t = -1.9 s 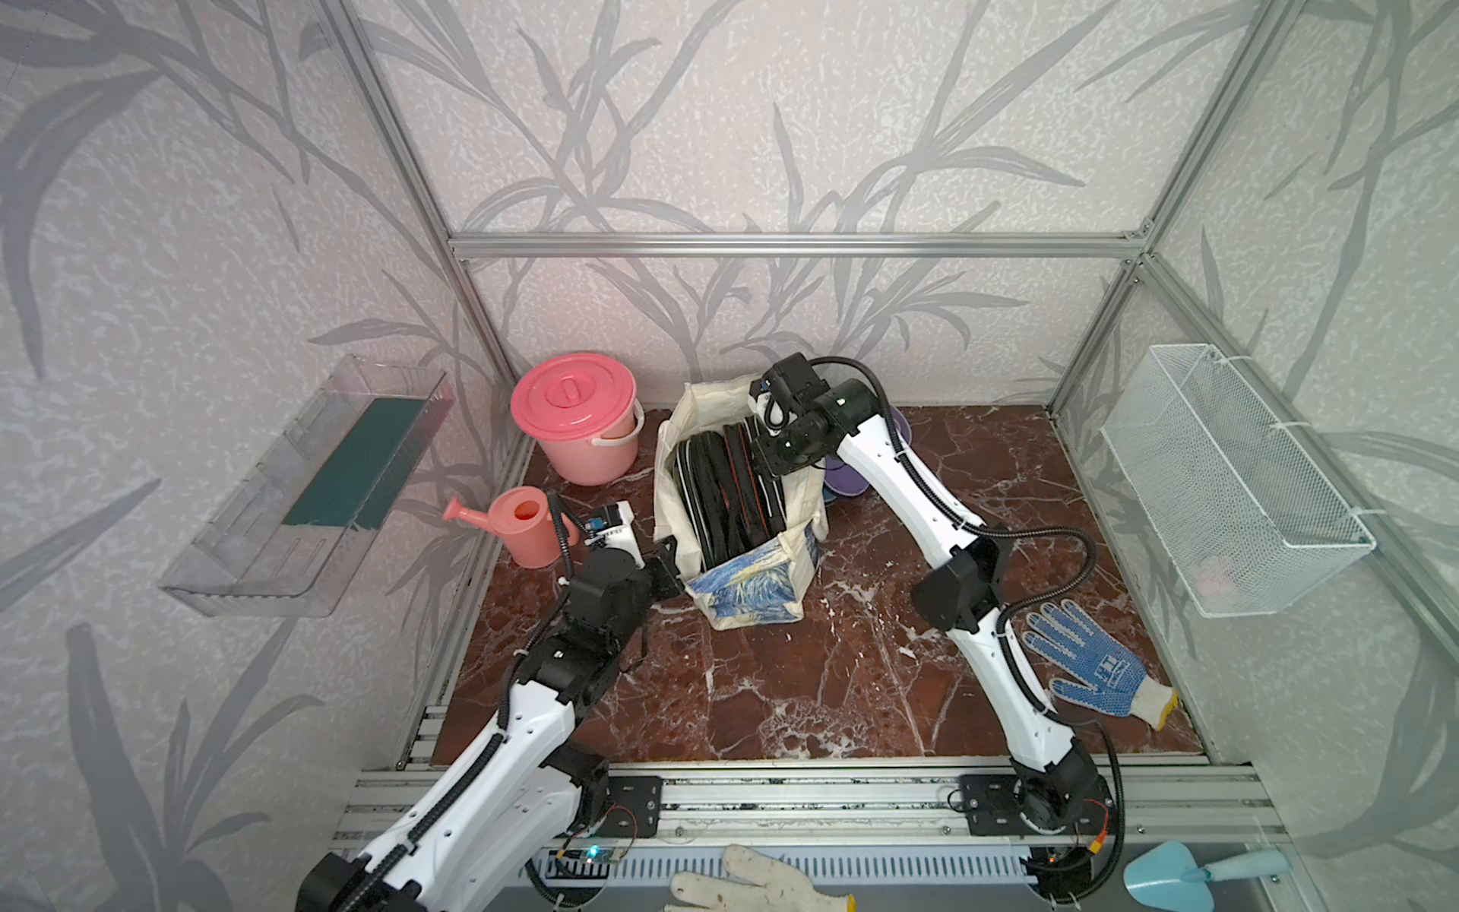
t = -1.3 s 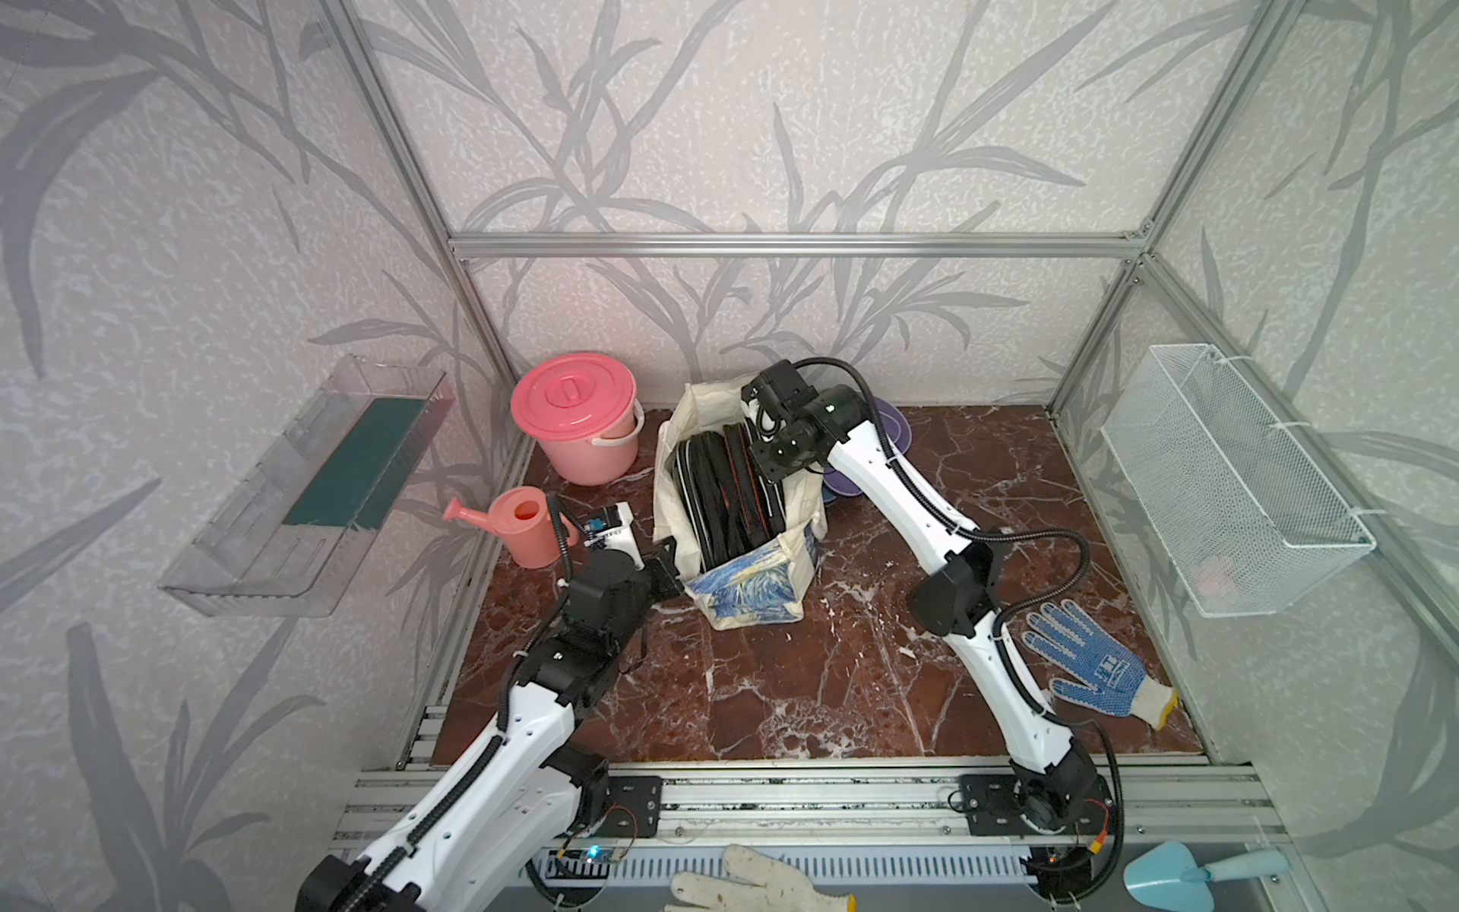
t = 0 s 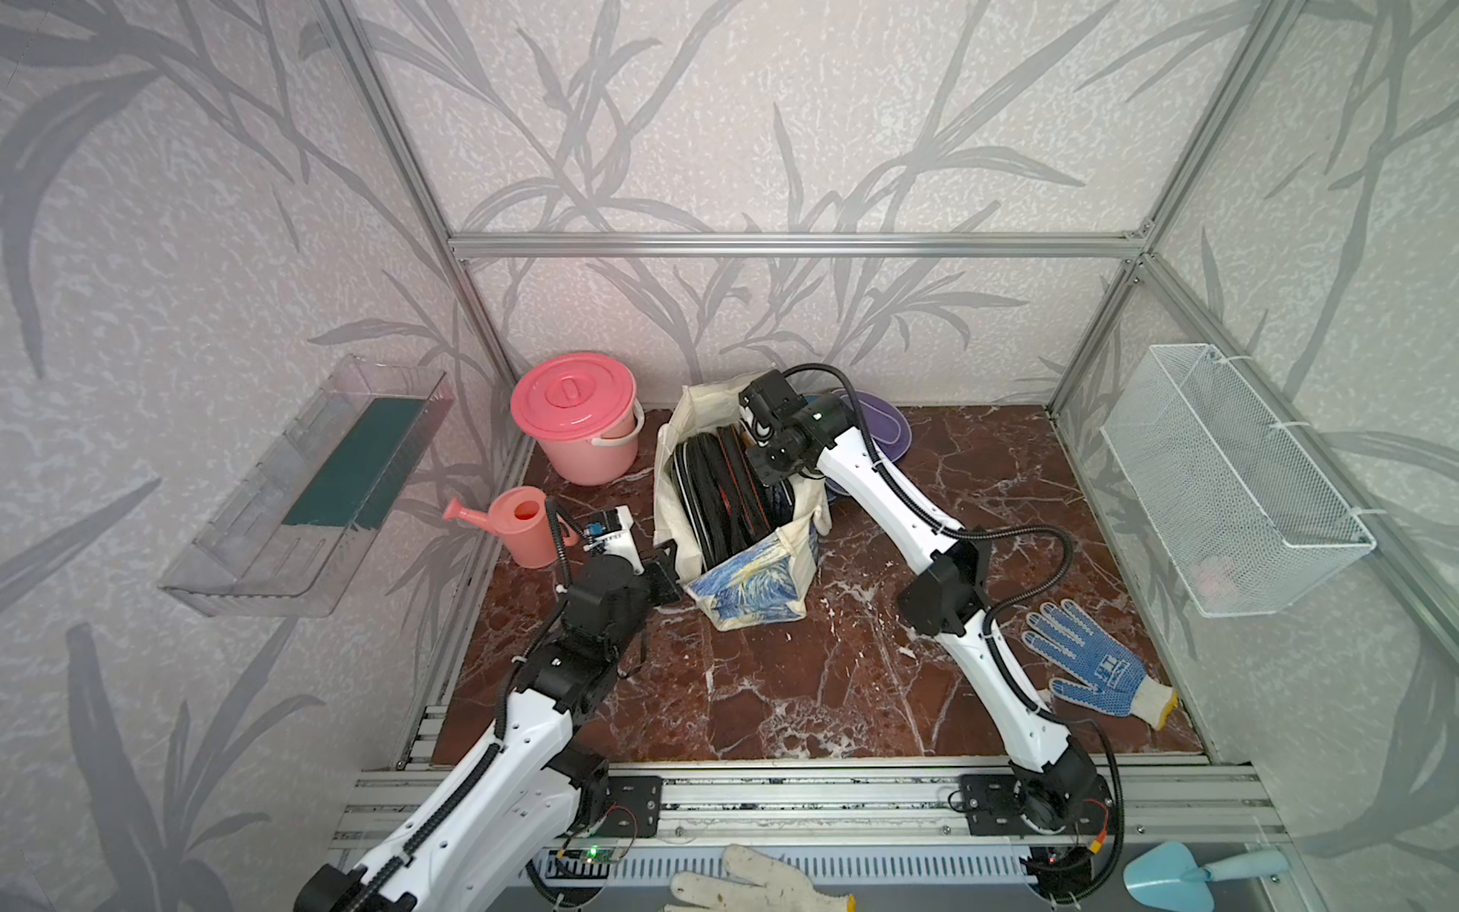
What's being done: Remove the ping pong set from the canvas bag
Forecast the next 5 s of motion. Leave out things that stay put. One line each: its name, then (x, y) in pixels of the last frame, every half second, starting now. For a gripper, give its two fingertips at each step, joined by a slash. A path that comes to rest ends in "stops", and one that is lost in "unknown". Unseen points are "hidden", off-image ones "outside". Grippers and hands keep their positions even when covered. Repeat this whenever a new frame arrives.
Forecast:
ping pong set with blue label: (770, 481) (774, 478) (777, 474) (785, 447) (792, 420) (804, 395) (834, 378) (863, 360) (881, 369) (890, 396) (897, 410)
robot's right gripper: (769, 466)/(773, 464) (768, 468)/(773, 465) (767, 462)/(772, 459) (769, 440)/(774, 438) (778, 413)/(784, 411) (824, 355)/(829, 356) (871, 334)/(876, 336) (912, 328)/(916, 331) (901, 360)/(904, 363) (917, 379)/(919, 382) (926, 399)/(928, 402)

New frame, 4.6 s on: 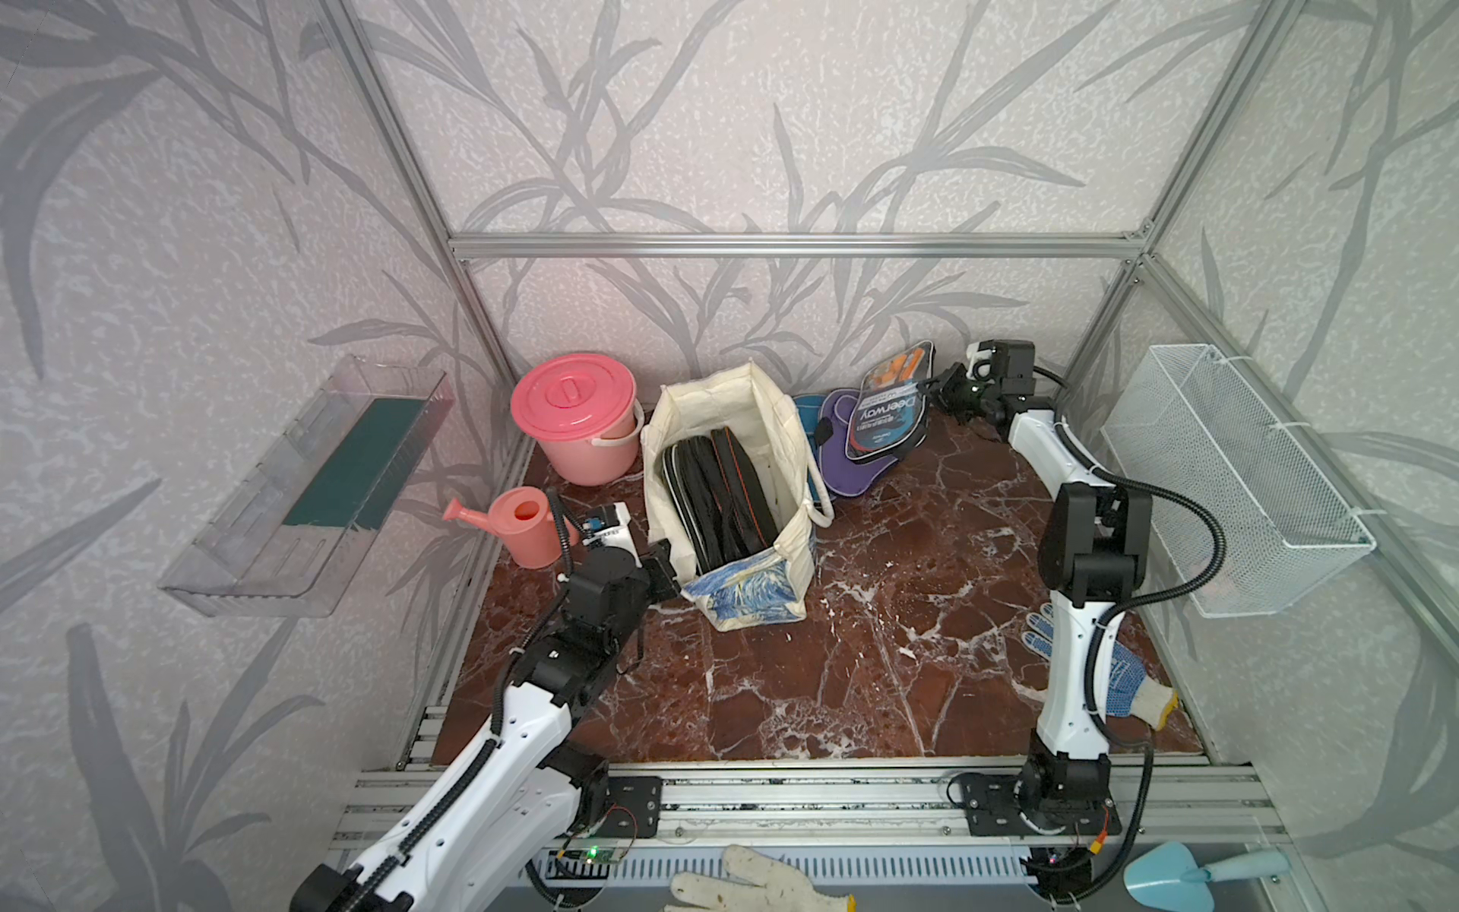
ping pong set with blue label: (891, 401) (898, 413) (901, 434) (903, 447) stops
robot's right gripper: (919, 382)/(921, 386) (928, 402)/(930, 405) (927, 439)/(934, 449) (918, 444)/(941, 471) (916, 444)/(950, 471) (841, 406)/(887, 413) (780, 411)/(832, 395) (713, 463)/(762, 430) (686, 498)/(731, 460) (690, 505)/(732, 474) (726, 488)/(756, 471)

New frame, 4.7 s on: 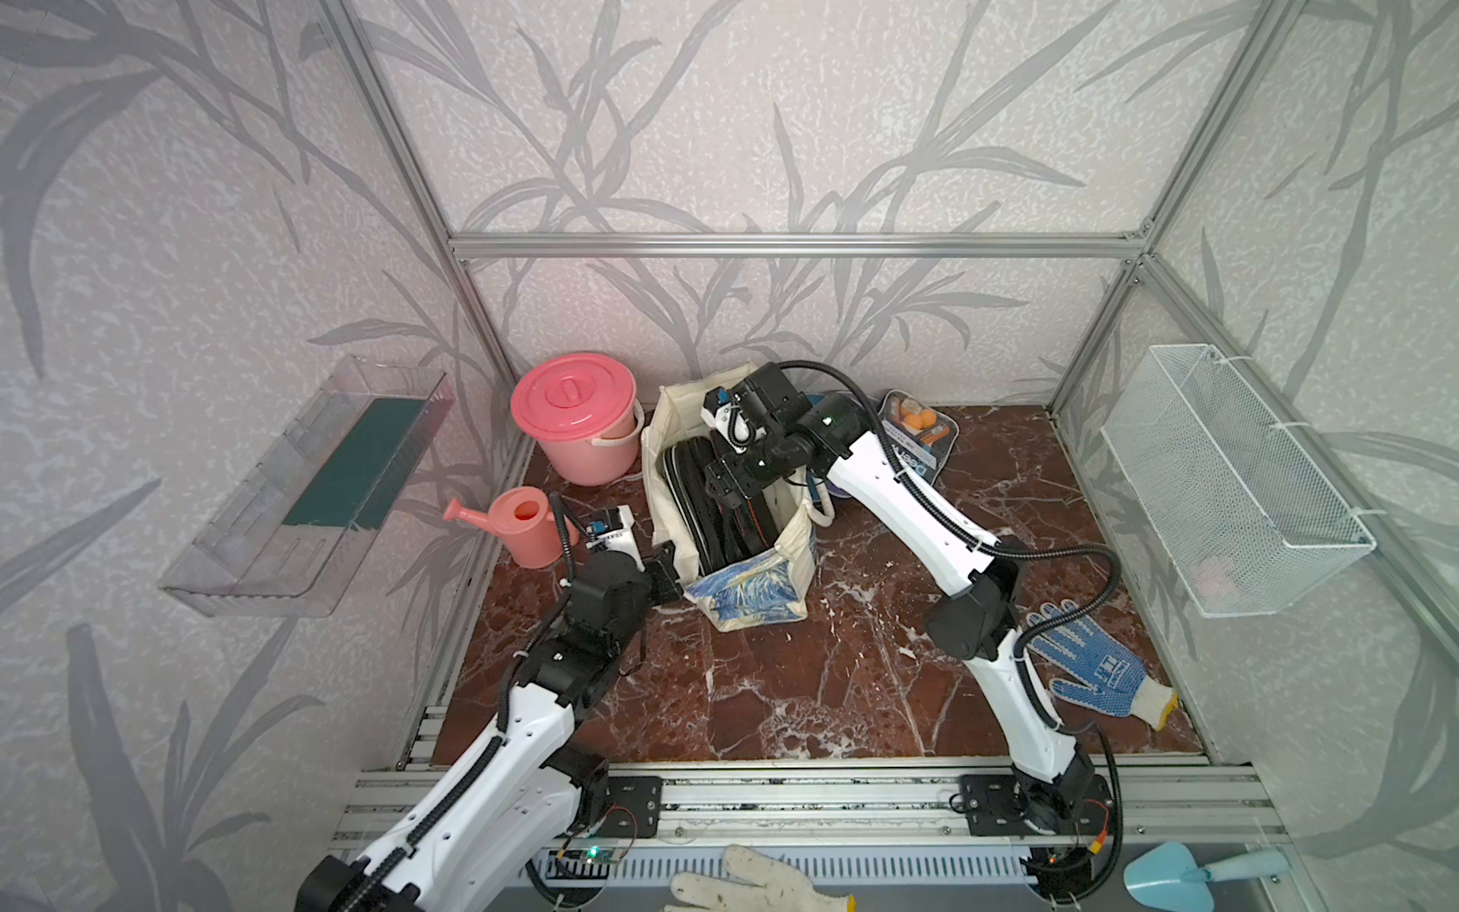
black ping pong case with red band: (743, 486) (743, 486) (743, 486) (743, 486) (745, 488) (745, 486) (748, 480) (752, 465) (774, 429) (831, 365) (924, 379)
robot's right gripper: (709, 491)/(747, 465) (727, 484)/(754, 469) (727, 484)/(750, 472) (734, 479)/(760, 464) (729, 484)/(753, 470) (737, 480)/(740, 478) (746, 474)/(749, 473) (748, 452)/(751, 451) (779, 400)/(782, 400) (853, 335)/(854, 337) (943, 348)/(944, 350)

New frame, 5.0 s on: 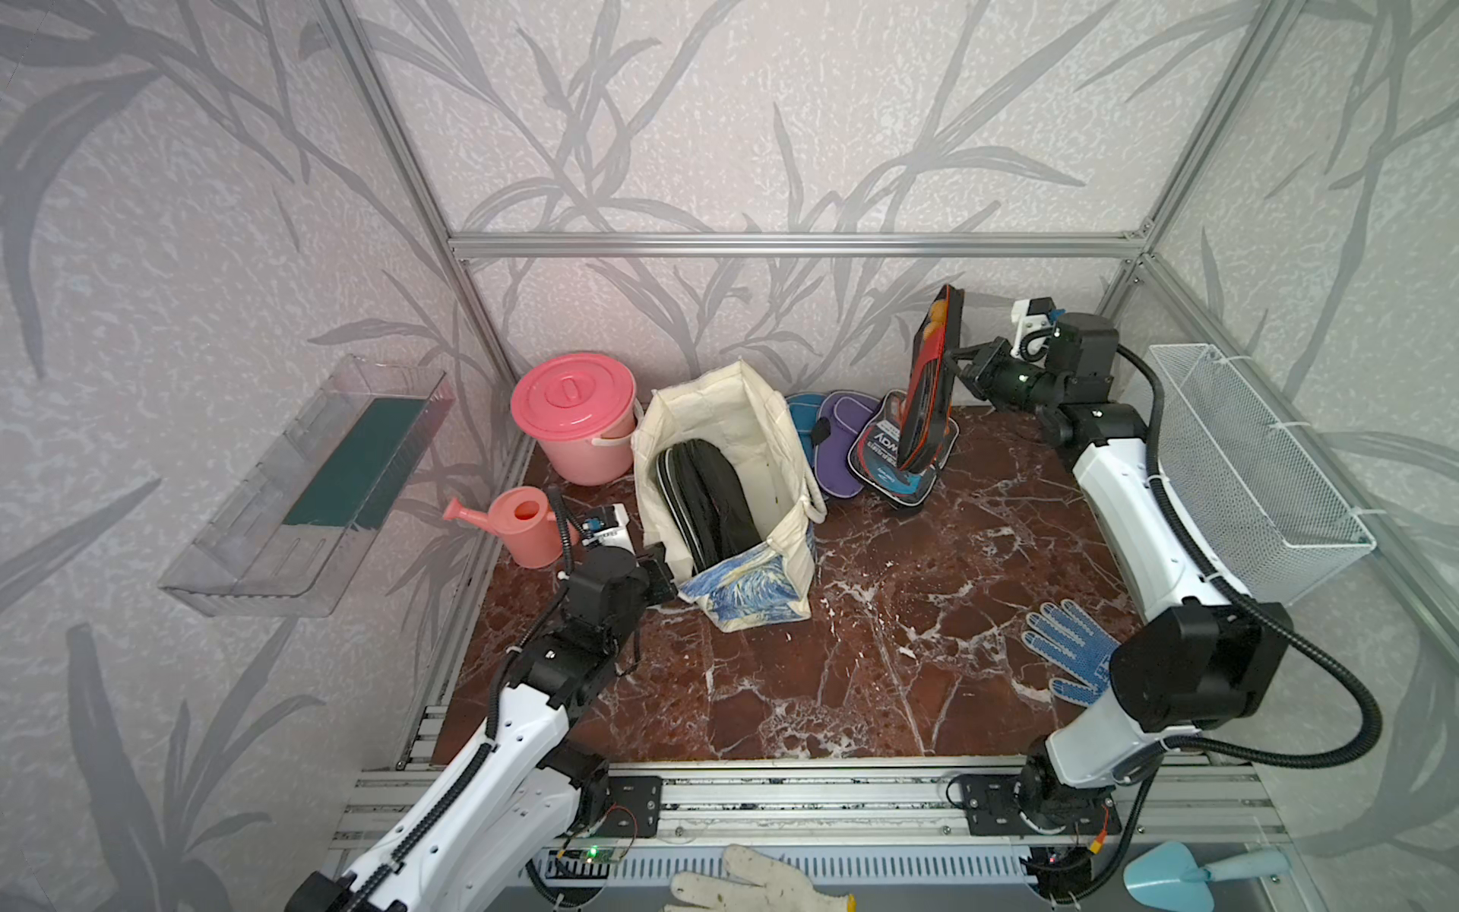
cream canvas bag: (729, 497) (729, 497) (729, 497) (729, 497) (729, 497) (729, 497) (729, 497) (729, 497) (729, 497) (721, 502) (705, 520)
black ping pong case with red band: (930, 381) (916, 392) (906, 396) (929, 420) (938, 440) (943, 456) stops
black case with white piping: (689, 506) (689, 506) (689, 506) (689, 506) (689, 506) (689, 506) (689, 506) (689, 506) (689, 506) (684, 511) (669, 528)
robot's right gripper: (944, 352)/(946, 354) (931, 368)/(932, 370) (926, 371)/(926, 373) (965, 415)/(965, 417) (978, 449)/(979, 452) (977, 463)/(985, 480) (970, 463)/(991, 502) (902, 424)/(935, 451) (771, 448)/(823, 432) (790, 500)/(804, 494) (793, 525)/(796, 523)

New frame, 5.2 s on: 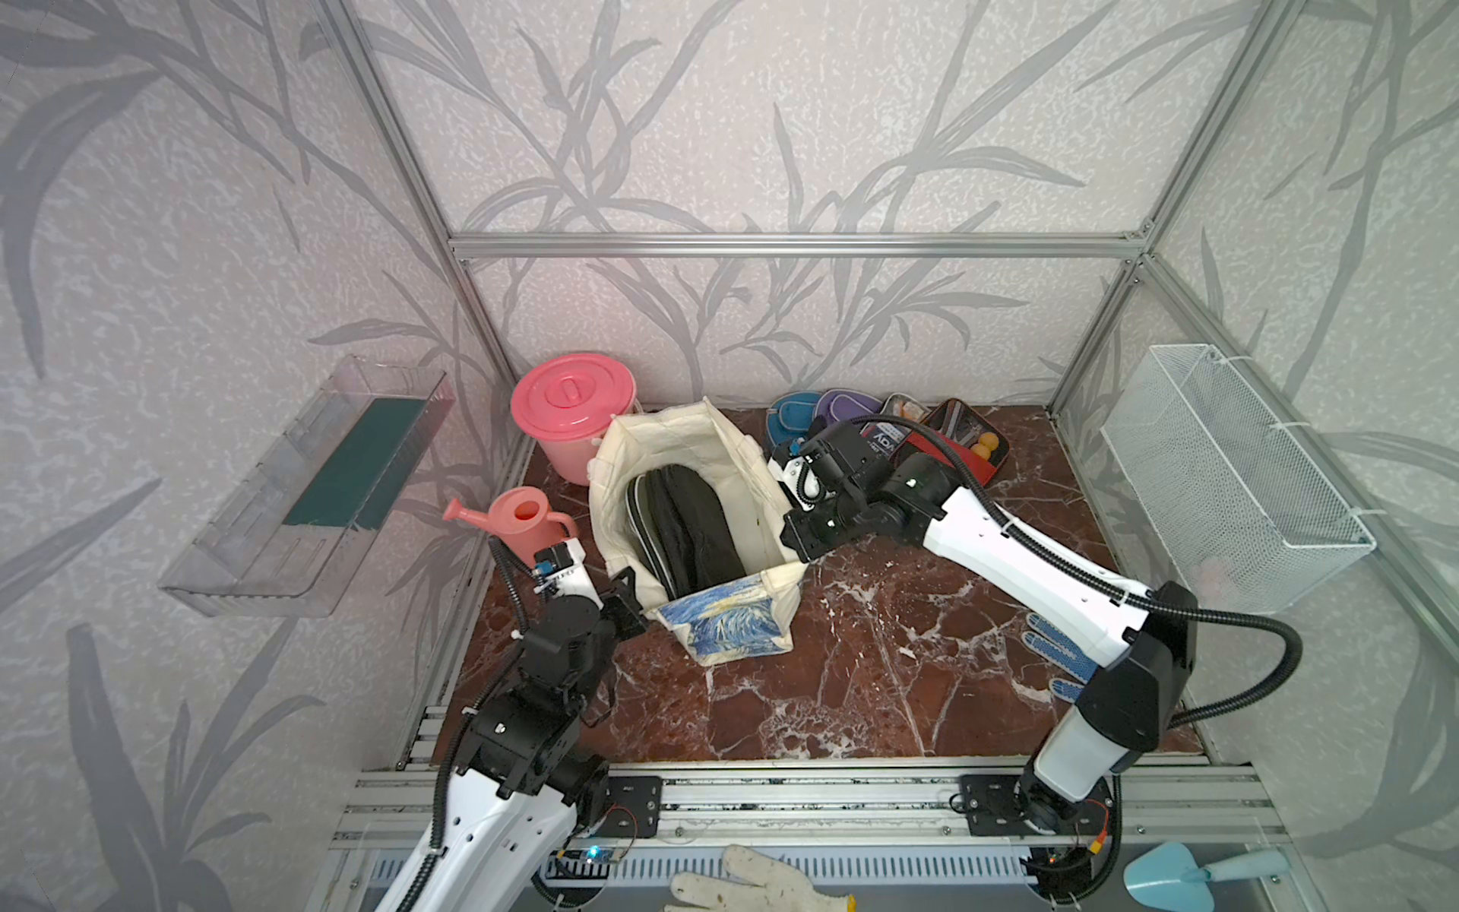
clear case with red paddle: (704, 529) (702, 531) (702, 531) (705, 531) (708, 531) (711, 531) (720, 526) (720, 514) (733, 477) (803, 442) (892, 455)
robot's right gripper: (784, 539)/(792, 535) (754, 501)/(808, 459) (667, 532)/(707, 487) (688, 547)/(719, 513) (691, 533)/(718, 509) (702, 526)/(722, 510) (712, 518)/(718, 514) (711, 512)/(719, 507) (720, 461)/(729, 456) (801, 410)/(810, 409) (923, 430)/(931, 433)

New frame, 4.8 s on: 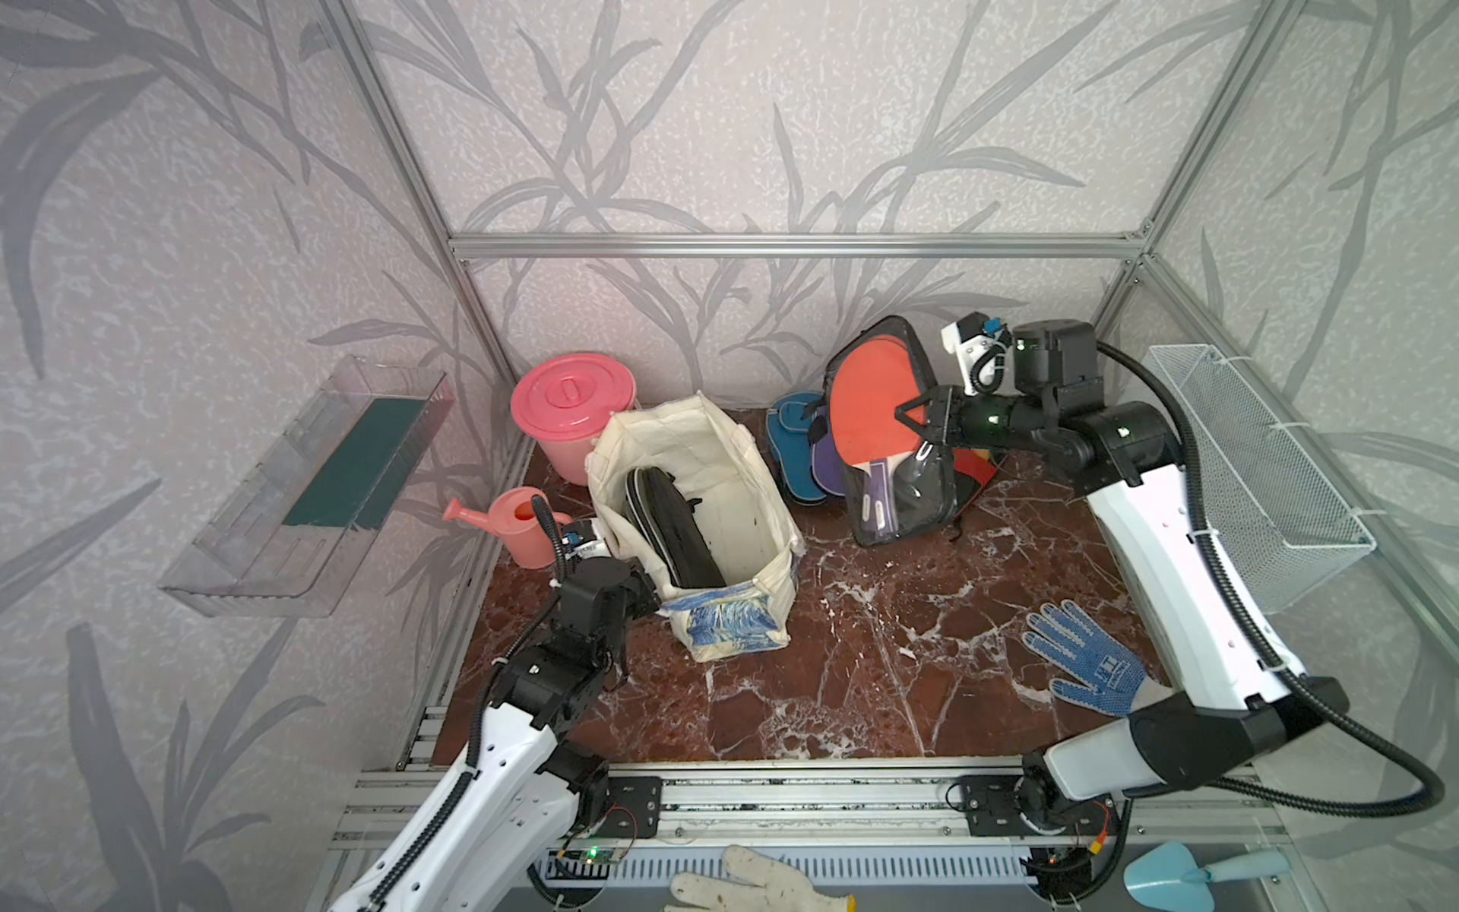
clear case with red paddle: (889, 431) (897, 501) (883, 534) (862, 551) (839, 556) (835, 557) stops
robot's right gripper: (896, 412)/(904, 413) (905, 486)/(912, 489) (891, 518)/(898, 521) (870, 531)/(876, 534) (850, 536)/(856, 539) (842, 541)/(852, 547) (847, 546)/(880, 562) (849, 530)/(895, 536) (742, 495)/(794, 459) (668, 525)/(716, 481) (649, 535)/(692, 497)

